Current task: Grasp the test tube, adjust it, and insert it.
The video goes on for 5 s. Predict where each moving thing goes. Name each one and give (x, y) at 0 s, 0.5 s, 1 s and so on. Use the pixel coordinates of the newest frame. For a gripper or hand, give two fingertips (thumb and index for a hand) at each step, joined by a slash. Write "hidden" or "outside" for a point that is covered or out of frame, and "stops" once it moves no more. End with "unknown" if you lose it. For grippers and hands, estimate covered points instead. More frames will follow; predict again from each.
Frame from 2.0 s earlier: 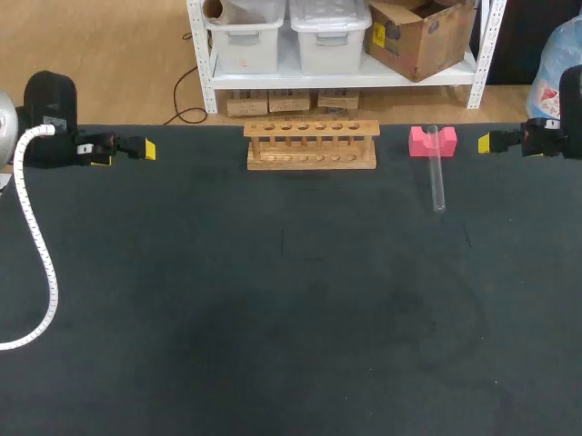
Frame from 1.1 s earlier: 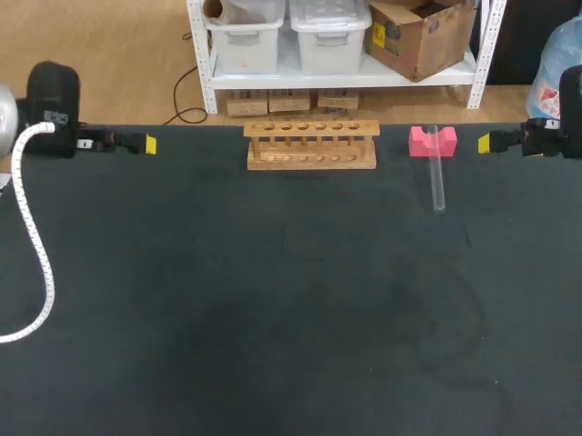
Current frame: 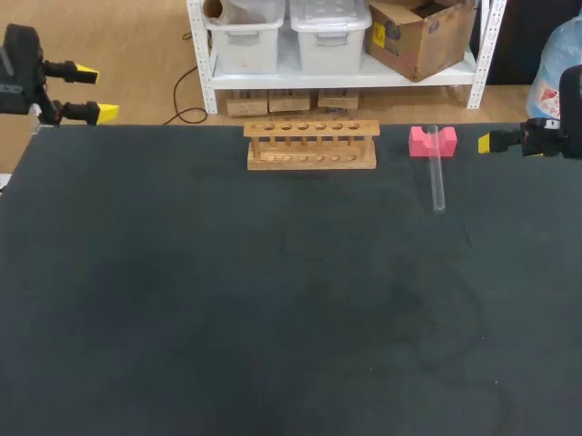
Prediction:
robot's left gripper: (97, 78)/(115, 110) (125, 72)/(136, 105) (149, 73)/(152, 105) (167, 77)/(164, 106) (176, 79)/(174, 107) stops
robot's right gripper: (482, 147)/(523, 150) (482, 147)/(523, 150) (482, 147)/(523, 150) (482, 147)/(523, 150) (482, 147)/(523, 150) (482, 147)/(523, 150) (482, 152)/(525, 144) (457, 135)/(505, 129) (431, 128)/(482, 121) (430, 143)/(481, 134) (424, 154)/(475, 144)

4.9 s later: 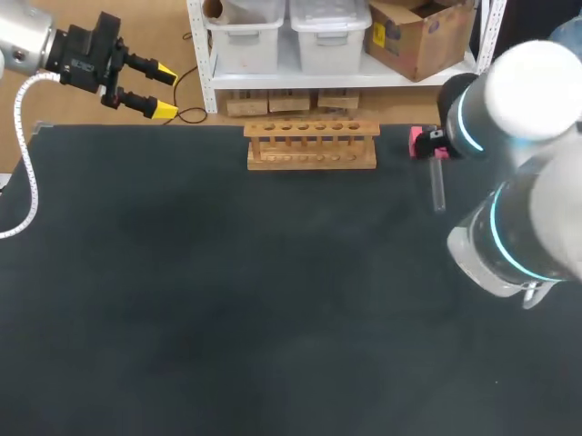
clear glass test tube: (436, 169) (436, 169) (436, 169) (436, 169) (436, 169) (436, 169) (437, 169) (437, 166) (437, 164) (426, 154) (407, 139)
robot's right gripper: (426, 152)/(476, 142) (415, 161)/(465, 152) (409, 164)/(457, 155) (413, 164)/(457, 157) (414, 164)/(461, 159) (415, 168)/(455, 164) (423, 168)/(445, 165) (426, 168)/(442, 166) (429, 166)/(440, 165) (437, 155)/(449, 154) (421, 137)/(433, 136)

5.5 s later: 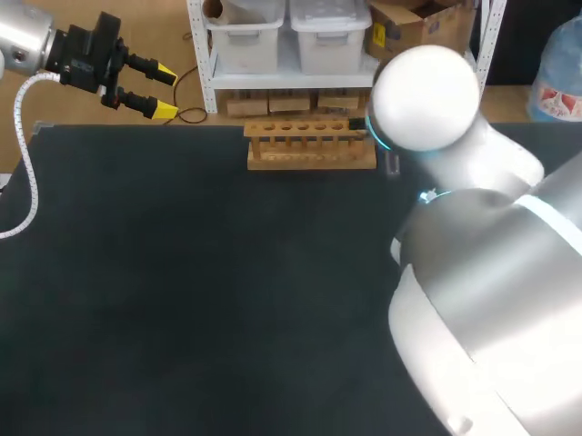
clear glass test tube: (388, 124) (356, 126) (346, 132) (339, 141) (335, 153) (334, 156) (340, 142) (353, 115) (367, 103) (368, 98) (370, 98)
human hand: outside outside outside outside outside outside outside outside outside (195, 14)/(192, 28) (308, 27)/(304, 39)
robot's right gripper: (387, 127)/(399, 126) (352, 132)/(364, 131) (341, 136)/(352, 135) (335, 145)/(346, 144) (330, 152)/(341, 151) (331, 154)/(342, 153) (337, 146)/(348, 145) (348, 116)/(359, 116) (363, 105)/(375, 105) (363, 98)/(375, 98) (368, 98)/(380, 98)

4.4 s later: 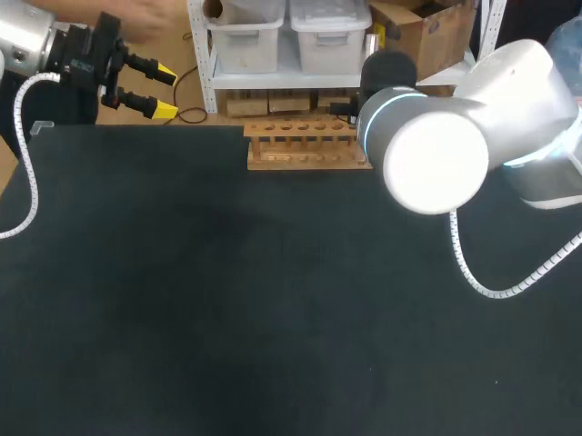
clear glass test tube: (367, 98) (370, 98) (372, 98) (370, 99) (370, 102) (367, 105) (358, 111) (348, 116) (337, 123) (328, 138) (325, 146)
human hand: (173, 11)/(169, 25) (285, 24)/(281, 37) (376, 35)/(372, 46) (378, 35)/(372, 46) (339, 30)/(332, 40) (204, 22)/(195, 38) outside outside outside outside outside
robot's right gripper: (362, 99)/(374, 100) (367, 98)/(379, 98) (368, 98)/(380, 98) (368, 98)/(379, 98) (368, 98)/(380, 98) (364, 102)/(375, 102) (350, 103)/(361, 103) (344, 106)/(355, 106) (333, 118)/(344, 118) (323, 135)/(334, 134) (322, 142)/(333, 141)

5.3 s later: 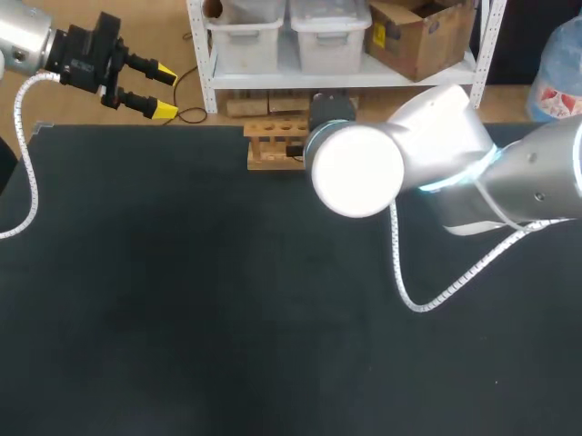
clear glass test tube: (323, 149) (323, 150) (325, 148) (325, 145) (330, 133) (344, 108) (351, 86) (354, 61) (349, 54) (348, 64) (345, 70)
robot's right gripper: (320, 143)/(331, 143) (321, 148)/(332, 147) (322, 149)/(333, 148) (322, 148)/(332, 147) (327, 135)/(338, 134) (341, 110)/(353, 110) (349, 85)/(361, 85) (348, 58)/(360, 59) (343, 56)/(355, 57) (342, 64)/(354, 65) (339, 67)/(350, 67)

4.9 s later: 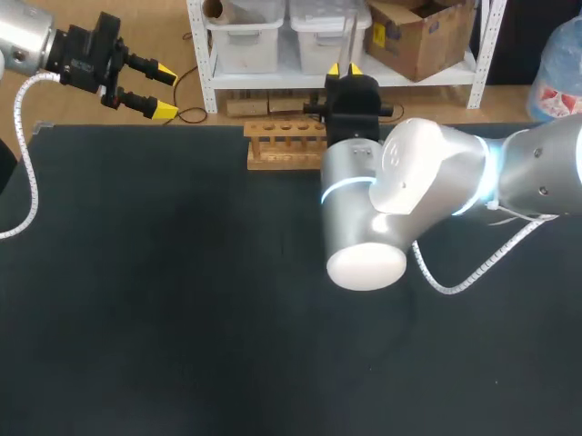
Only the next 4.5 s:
clear glass test tube: (345, 70) (346, 72) (344, 74) (341, 81) (337, 88) (336, 93) (338, 102) stops
robot's right gripper: (339, 67)/(350, 67) (340, 70)/(351, 70) (338, 74)/(349, 75) (335, 82)/(347, 82) (332, 90)/(343, 91) (331, 100)/(342, 101) (332, 105)/(343, 106) (333, 108)/(344, 108) (322, 106)/(357, 108) (323, 101)/(371, 103)

